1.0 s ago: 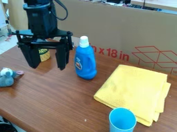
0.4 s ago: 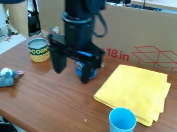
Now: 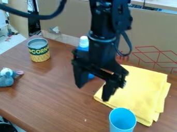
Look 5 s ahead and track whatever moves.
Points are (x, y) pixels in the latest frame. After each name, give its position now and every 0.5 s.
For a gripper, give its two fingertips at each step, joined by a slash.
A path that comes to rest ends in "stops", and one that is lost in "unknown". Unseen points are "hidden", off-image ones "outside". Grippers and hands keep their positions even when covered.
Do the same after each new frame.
blue plastic cup: (122, 126) (122, 126) (121, 127) (118, 129) (115, 129) (93, 115) (65, 100) (50, 94) (40, 89) (42, 89) (43, 92)
black robot gripper: (80, 88)/(105, 101) (92, 99)/(116, 113) (92, 112)/(116, 127) (93, 121)/(111, 131) (97, 123)/(106, 127) (78, 109)/(82, 110) (50, 95)/(55, 96) (37, 90)/(41, 90) (28, 86)/(32, 86) (29, 88)/(33, 87) (29, 68)/(46, 71)

